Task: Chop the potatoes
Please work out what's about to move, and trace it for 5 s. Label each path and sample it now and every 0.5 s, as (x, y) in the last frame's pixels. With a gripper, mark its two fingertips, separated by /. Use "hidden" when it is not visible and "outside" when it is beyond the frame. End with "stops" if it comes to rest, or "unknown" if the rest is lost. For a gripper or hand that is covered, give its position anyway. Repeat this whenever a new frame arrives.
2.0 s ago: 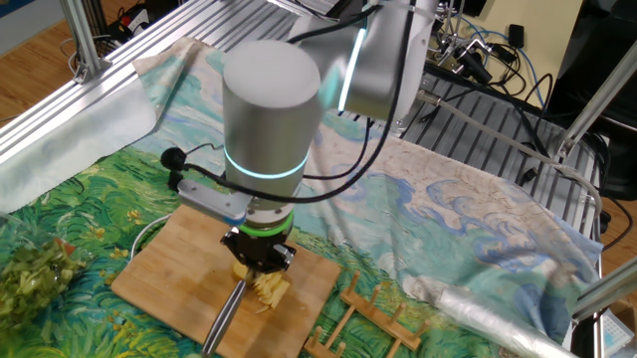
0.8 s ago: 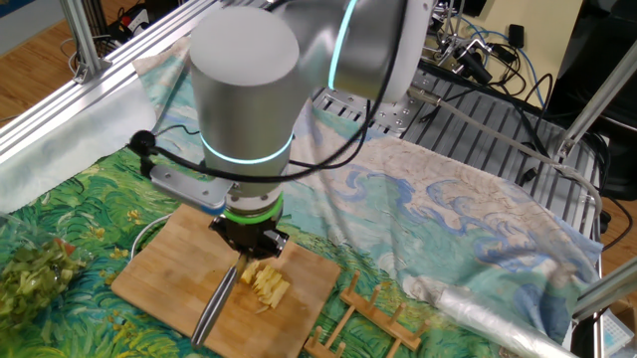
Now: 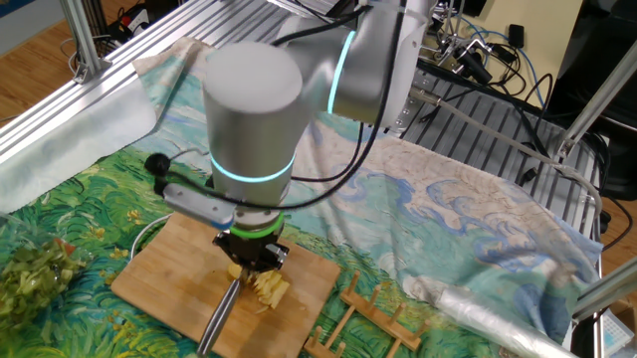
steel kitchen knife: (233, 289) (233, 287) (231, 282) (226, 274) (225, 274) (227, 284) (228, 287) (228, 288) (225, 285) (221, 280) (219, 278)
gripper: (255, 270)/(254, 269) (254, 269)/(253, 269) (253, 260)/(252, 260) (247, 254)/(246, 254) (245, 261)/(244, 260) (250, 269)/(249, 269) (251, 269)/(250, 269) (253, 269)/(252, 269) (247, 260)/(247, 260) (241, 257)/(240, 257) (241, 264)/(240, 264)

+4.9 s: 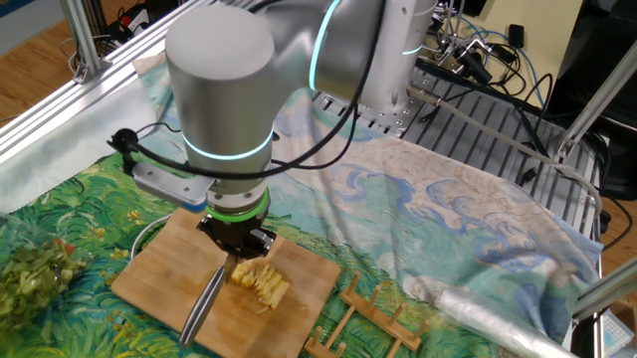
steel kitchen knife: (218, 277) (221, 282) (223, 286) (225, 286) (226, 285) (225, 280) (227, 286) (227, 290) (226, 286) (225, 283) (221, 278)
gripper: (241, 258)/(240, 257) (242, 268)/(241, 268) (245, 266)/(245, 266) (246, 266)/(245, 266) (249, 262)/(249, 262) (249, 262)/(248, 262) (247, 267)/(247, 266) (249, 272)/(248, 271) (250, 270)/(249, 269) (251, 264)/(250, 264) (247, 258)/(247, 257)

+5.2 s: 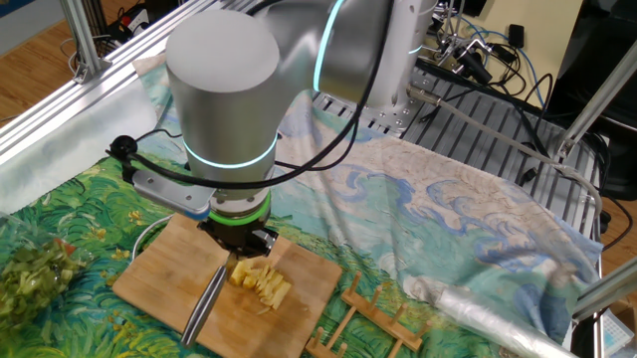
steel kitchen knife: (219, 276) (219, 276) (219, 283) (220, 287) (219, 284) (215, 281) (214, 285) (215, 292) stops
gripper: (241, 254)/(241, 254) (242, 254)/(241, 254) (241, 267)/(240, 267) (243, 265)/(243, 264) (243, 265)/(242, 264) (238, 257)/(237, 257) (239, 269)/(239, 269) stops

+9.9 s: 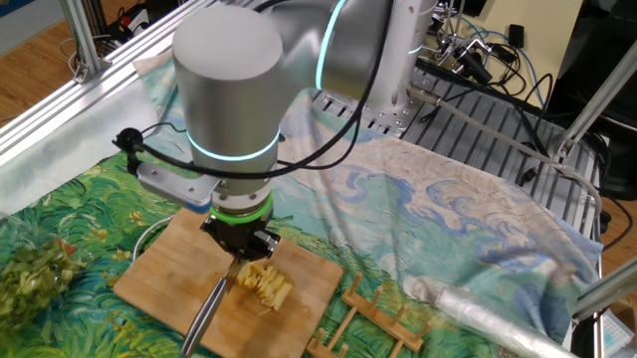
gripper: (244, 260)/(243, 259) (246, 260)/(245, 259) (249, 272)/(248, 271) (249, 270)/(248, 269) (250, 260)/(249, 260) (250, 273)/(249, 272) (248, 271)/(247, 271) (247, 259)/(246, 258) (248, 270)/(248, 270) (243, 270)/(243, 270) (243, 255)/(243, 255)

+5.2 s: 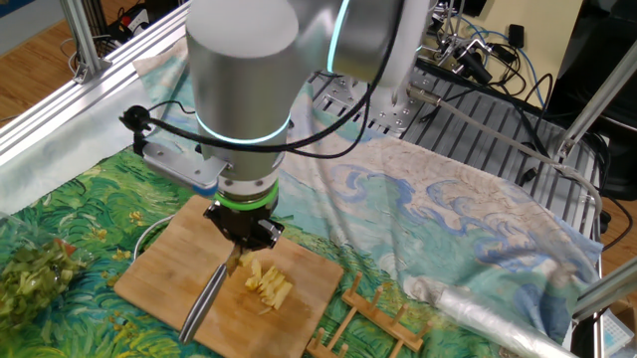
steel kitchen knife: (219, 273) (222, 287) (224, 296) (224, 295) (222, 293) (223, 290) (224, 286) (223, 279) (220, 276) (220, 277) (222, 282)
gripper: (246, 248)/(245, 248) (248, 267)/(247, 267) (248, 277)/(247, 277) (248, 276)/(247, 276) (250, 275)/(249, 275) (252, 272)/(252, 272) (252, 264)/(252, 264) (250, 257)/(250, 257) (245, 254)/(244, 254) stops

